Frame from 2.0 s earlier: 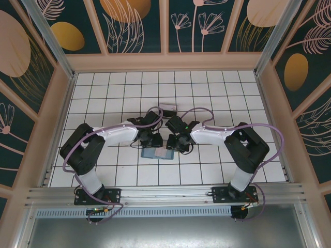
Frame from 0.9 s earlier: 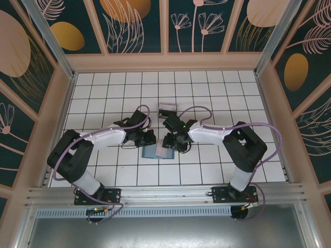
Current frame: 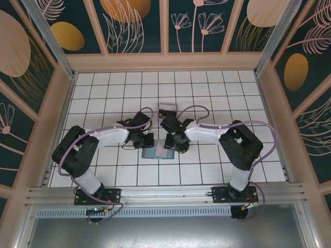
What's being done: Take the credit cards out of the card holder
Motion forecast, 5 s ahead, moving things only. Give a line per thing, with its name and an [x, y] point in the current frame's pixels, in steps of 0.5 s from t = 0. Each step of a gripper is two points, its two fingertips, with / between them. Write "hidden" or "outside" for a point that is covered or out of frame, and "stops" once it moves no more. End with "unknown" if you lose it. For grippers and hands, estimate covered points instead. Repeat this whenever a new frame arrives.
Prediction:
pale pink credit card: [162, 148] [162, 148] [162, 148] [162, 148] [162, 148] [162, 148] [162, 148] [162, 148] [160, 147] [155, 142] [153, 121]
robot's left gripper: [151, 146]/[152, 146] [150, 146]/[152, 146] [150, 145]/[152, 145] [154, 141]/[157, 141] [157, 144]/[160, 144] [158, 145]/[162, 144] [159, 145]/[160, 144] [158, 144]/[159, 144] [156, 144]/[157, 144] [152, 137]/[153, 137] [153, 116]/[153, 117]
robot's right gripper: [169, 148]/[177, 149] [171, 148]/[176, 149] [171, 148]/[176, 149] [171, 148]/[176, 149] [171, 148]/[176, 149] [171, 148]/[175, 149] [171, 148]/[175, 149] [171, 148]/[175, 149] [171, 148]/[175, 149] [170, 147]/[176, 149] [173, 138]/[180, 140]

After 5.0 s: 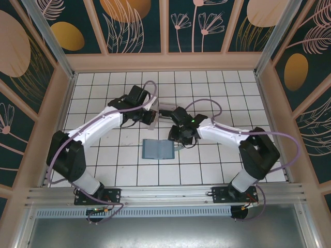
pale pink credit card: [153, 121] [158, 109] [162, 108] [166, 107] stops
robot's left gripper: [152, 118]/[153, 118] [159, 104]/[159, 105] [168, 104]/[168, 105] [168, 105]/[168, 106] [171, 105]/[170, 108] [173, 100]/[172, 104] [164, 84]/[169, 90] [152, 90]/[159, 92] [163, 120]/[168, 120] [172, 144]/[175, 144] [169, 149]/[173, 149]
robot's right gripper: [172, 139]/[179, 141] [188, 134]/[195, 137] [190, 135]/[197, 138] [193, 138]/[199, 141] [193, 139]/[199, 142] [192, 138]/[199, 141] [188, 138]/[195, 141] [181, 141]/[187, 144] [180, 146]/[185, 148] [179, 148]/[184, 150] [180, 149]/[184, 150]

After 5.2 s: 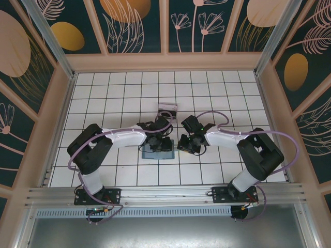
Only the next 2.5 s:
robot's left gripper: [166, 149]/[169, 149] [163, 139]/[168, 139] [130, 122]/[148, 121] [86, 123]/[104, 117] [80, 120]/[98, 114] [89, 114]/[107, 111]
robot's right gripper: [180, 149]/[184, 150] [182, 146]/[188, 148] [198, 133]/[214, 138] [222, 120]/[240, 125] [228, 113]/[246, 118] [223, 112]/[240, 114]

